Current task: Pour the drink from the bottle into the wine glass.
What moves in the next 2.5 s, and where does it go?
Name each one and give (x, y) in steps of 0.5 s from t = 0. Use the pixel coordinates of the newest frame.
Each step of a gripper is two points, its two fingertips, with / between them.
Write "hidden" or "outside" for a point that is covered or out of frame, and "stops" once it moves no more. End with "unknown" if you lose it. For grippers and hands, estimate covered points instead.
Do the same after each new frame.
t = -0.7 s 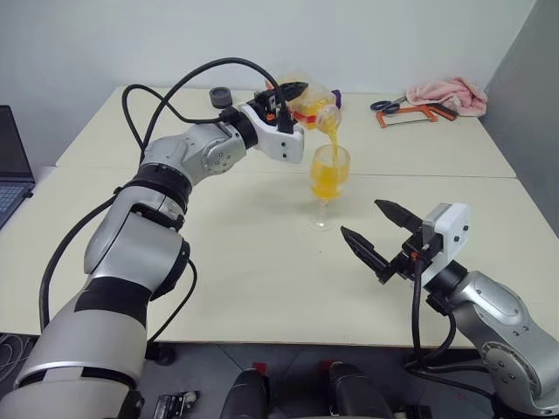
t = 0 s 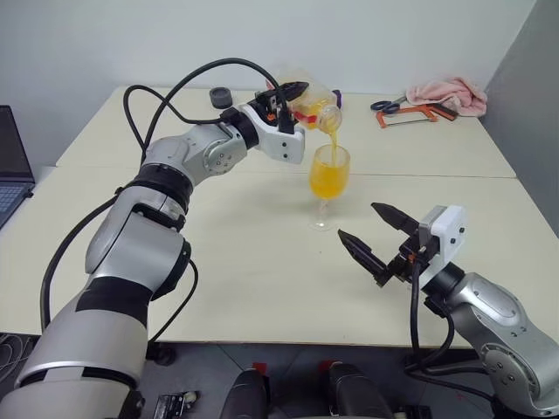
clear plastic juice bottle: (305, 98) (313, 104) (295, 107) (202, 155) (186, 174) (186, 174)
left gripper: (309, 85)/(300, 114) (316, 86)/(308, 117) (283, 94)/(309, 115) (180, 156)/(212, 156) (165, 175)/(197, 174) (148, 196)/(200, 196)
right gripper: (371, 204)/(338, 230) (371, 204)/(338, 230) (368, 200)/(335, 228) (333, 207)/(309, 242) (323, 200)/(300, 234) (332, 219)/(310, 254)

